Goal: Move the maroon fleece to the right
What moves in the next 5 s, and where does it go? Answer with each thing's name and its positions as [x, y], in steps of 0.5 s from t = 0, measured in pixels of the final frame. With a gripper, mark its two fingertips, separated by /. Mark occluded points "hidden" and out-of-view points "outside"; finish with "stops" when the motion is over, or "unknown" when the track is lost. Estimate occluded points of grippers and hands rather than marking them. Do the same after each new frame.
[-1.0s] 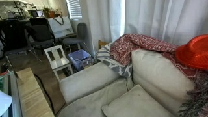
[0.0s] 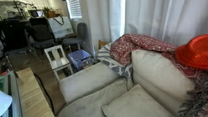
maroon patterned fleece: [149, 48] [149, 48] [149, 48] [149, 48] [149, 48] [149, 48] [149, 48] [149, 48] [149, 46] [151, 44] [152, 42]
gripper: outside/[64, 1] [91, 20]/[88, 20] [104, 29]/[104, 28] [105, 30]/[105, 29] [105, 36]/[105, 33] [110, 42]/[111, 38] [116, 45]/[116, 41] [117, 43]/[118, 42] [116, 39]/[116, 39] [135, 18]/[135, 17] [144, 11]/[144, 11]

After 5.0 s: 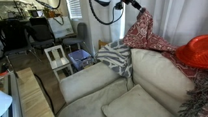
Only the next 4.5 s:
maroon patterned fleece: [152, 42] [157, 42] [169, 43] [170, 43] [172, 44] [176, 47] [176, 49] [176, 55] [170, 64] [167, 68]
shiny red hat: [196, 52] [196, 52] [196, 51] [196, 51] [196, 52] [196, 53] [196, 54] [196, 55] [196, 57] [196, 57]
gripper: [144, 11]/[144, 11] [159, 10]/[160, 10] [186, 11]/[186, 10] [182, 11]/[182, 11] [198, 19]/[199, 19] outside [200, 35]/[203, 35] [194, 33]/[198, 32] [174, 31]/[189, 28] [155, 23]/[173, 25]

